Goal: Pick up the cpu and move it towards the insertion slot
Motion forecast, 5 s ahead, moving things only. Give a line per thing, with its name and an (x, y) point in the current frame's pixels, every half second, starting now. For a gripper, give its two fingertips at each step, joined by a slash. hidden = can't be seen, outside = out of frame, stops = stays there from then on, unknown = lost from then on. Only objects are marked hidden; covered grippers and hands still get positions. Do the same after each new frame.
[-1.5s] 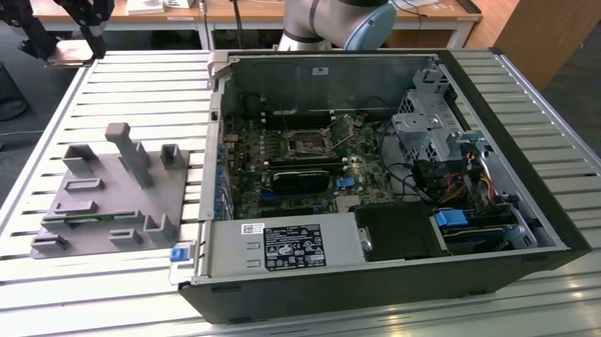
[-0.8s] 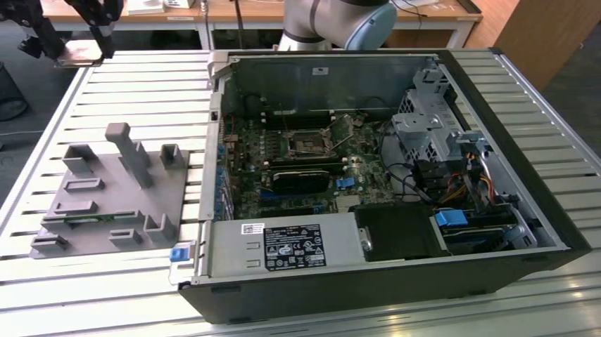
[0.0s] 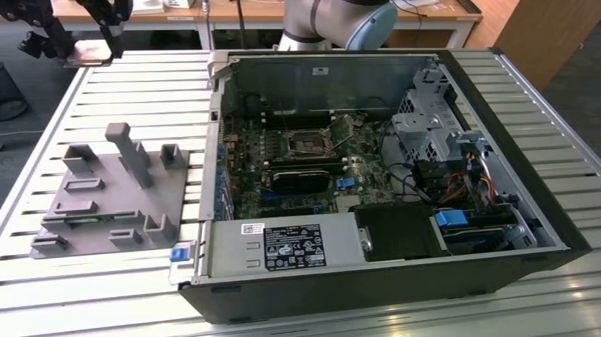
square silver CPU: (89, 53) (94, 53) (99, 53) (104, 52) (109, 52) (114, 52) (118, 52) (121, 52) (125, 52) (129, 52) (135, 52)
gripper: (115, 51)/(71, 52) (119, 51)/(76, 52) (124, 51)/(80, 52) (129, 51)/(86, 52) (133, 51)/(90, 51) (139, 51)/(96, 51) (143, 51)/(100, 51) (146, 51)/(104, 51) (149, 51)/(106, 51) (153, 51)/(110, 51) (156, 51)/(113, 51)

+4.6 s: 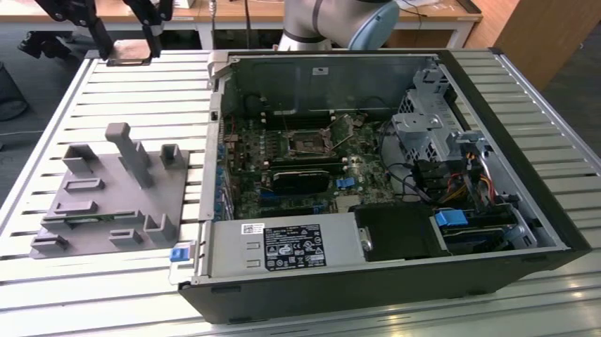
square silver CPU: (130, 52) (137, 52) (144, 52) (151, 52) (159, 51) (169, 51) (180, 51) (190, 50) (199, 50) (207, 50) (213, 50)
gripper: (153, 51)/(111, 51) (156, 50)/(114, 51) (163, 50)/(120, 51) (173, 50)/(132, 51) (183, 50)/(142, 50) (193, 49)/(151, 50) (203, 49)/(162, 50) (213, 49)/(173, 49) (221, 49)/(181, 49) (227, 48)/(187, 49) (235, 48)/(195, 49)

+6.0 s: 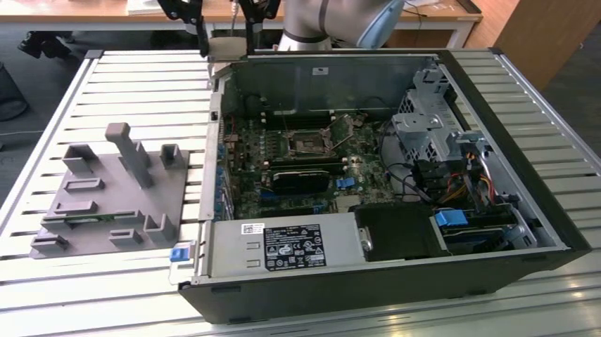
square silver CPU: (228, 49) (239, 49) (246, 49) (252, 51) (259, 55) (267, 55) (276, 55) (282, 53) (285, 52) (290, 51) (296, 50)
gripper: (249, 48)/(209, 49) (260, 48)/(221, 48) (268, 47)/(230, 47) (270, 50)/(232, 50) (275, 54)/(239, 55) (287, 56)/(251, 56) (295, 54)/(260, 54) (298, 52)/(264, 53) (302, 51)/(269, 51) (306, 49)/(273, 50) (313, 49)/(281, 49)

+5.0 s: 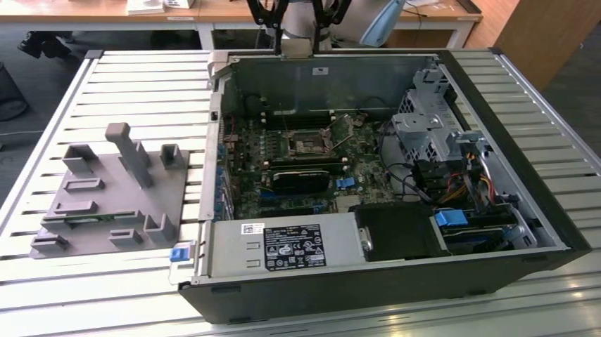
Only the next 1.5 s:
square silver CPU: (296, 50) (304, 50) (312, 50) (316, 51)
gripper: (313, 49)/(281, 49) (320, 50)/(289, 50) (327, 50)/(296, 50) (331, 49)/(301, 49)

